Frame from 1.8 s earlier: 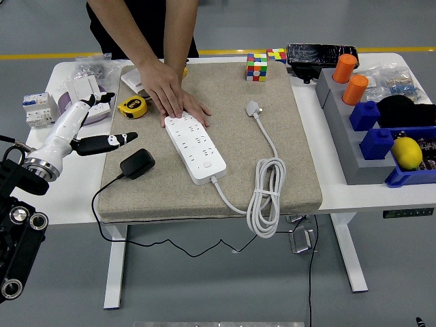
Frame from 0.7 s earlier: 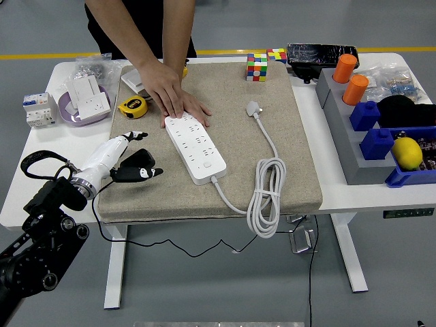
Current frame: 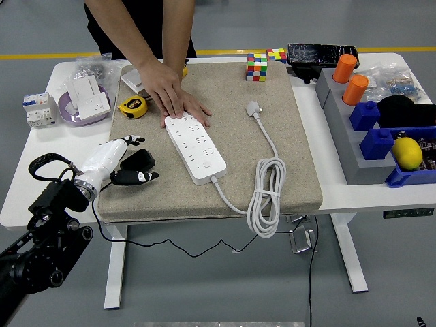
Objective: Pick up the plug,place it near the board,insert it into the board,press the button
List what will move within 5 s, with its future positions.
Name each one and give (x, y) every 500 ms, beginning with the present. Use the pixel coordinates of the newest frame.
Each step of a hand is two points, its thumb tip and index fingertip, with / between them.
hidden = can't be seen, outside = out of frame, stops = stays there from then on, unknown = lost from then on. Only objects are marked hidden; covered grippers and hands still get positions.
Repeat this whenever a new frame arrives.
black power adapter plug: (138, 163) (138, 163) (140, 166) (141, 163) (142, 157) (145, 152) (151, 154) (149, 162) (155, 153) (145, 156) (135, 157)
left robot hand: (158, 175)/(144, 140) (153, 177)/(143, 144) (152, 177)/(141, 154) (154, 170)/(140, 153) (155, 165)/(141, 148) (158, 160)/(144, 142) (162, 163)/(151, 144) (160, 171)/(149, 152) (166, 162)/(156, 142) (156, 164)/(145, 145) (146, 165)/(134, 142)

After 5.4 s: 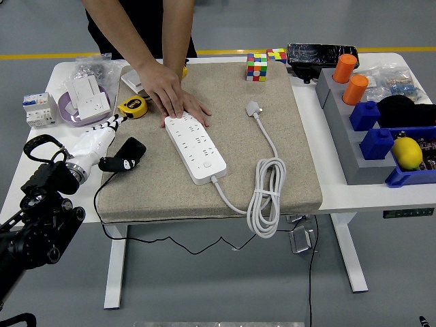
black power adapter plug: (129, 152) (129, 152) (130, 152) (134, 148) (154, 142) (171, 137) (175, 139) (175, 142) stops
left robot hand: (138, 161)/(127, 118) (139, 160)/(128, 123) (140, 160)/(129, 135) (145, 156)/(134, 136) (162, 152)/(156, 129) (178, 148)/(175, 122) (182, 149)/(180, 125) (182, 152)/(179, 128) (182, 153)/(179, 129) stops

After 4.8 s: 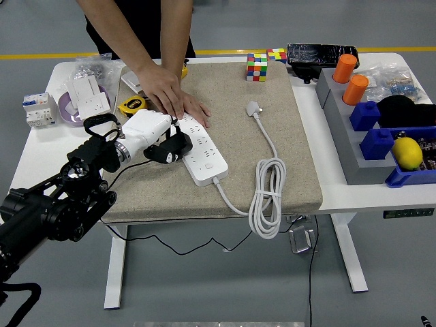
left robot hand: (182, 155)/(179, 131) (180, 155)/(178, 132) (180, 156)/(177, 132) (178, 158)/(176, 134) (178, 160)/(176, 136) (181, 158)/(176, 134) (181, 158)/(183, 126) (184, 152)/(182, 121) (189, 128)/(176, 105) (175, 123)/(163, 103) (169, 154)/(160, 134)

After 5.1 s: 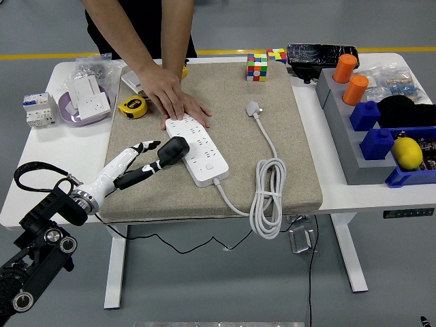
left robot hand: (168, 161)/(160, 142) (178, 171)/(165, 153) (185, 167)/(172, 147) (189, 166)/(176, 144) (194, 164)/(180, 141) (200, 165)/(184, 140) (206, 165)/(190, 139) (208, 164)/(196, 139) (206, 163)/(194, 139) (213, 146)/(202, 119) (212, 162)/(208, 126)

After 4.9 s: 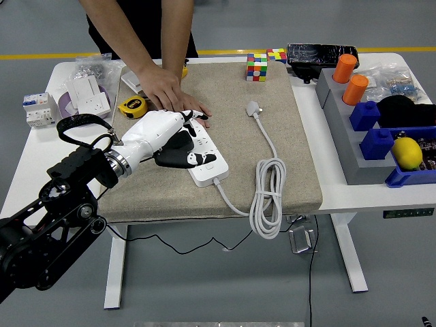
left robot hand: (216, 157)/(208, 117) (195, 178)/(206, 163) (199, 179)/(213, 159) (194, 182)/(207, 162) (196, 186)/(210, 167) (196, 187)/(210, 167) (195, 186)/(209, 166) (193, 159)/(206, 138) (181, 120)/(185, 100) (159, 108)/(157, 93) (162, 122)/(156, 95)

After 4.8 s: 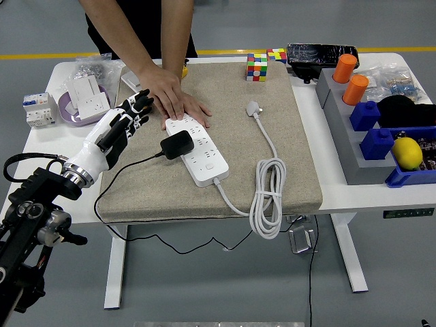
left robot hand: (150, 109)/(149, 91) (185, 149)/(172, 102) (199, 169)/(208, 133) (199, 191)/(213, 160) (197, 192)/(211, 162) (196, 194)/(210, 165) (196, 195)/(210, 167) (196, 195)/(210, 168) (196, 195)/(210, 167) (197, 181)/(210, 153) (203, 133)/(208, 97)

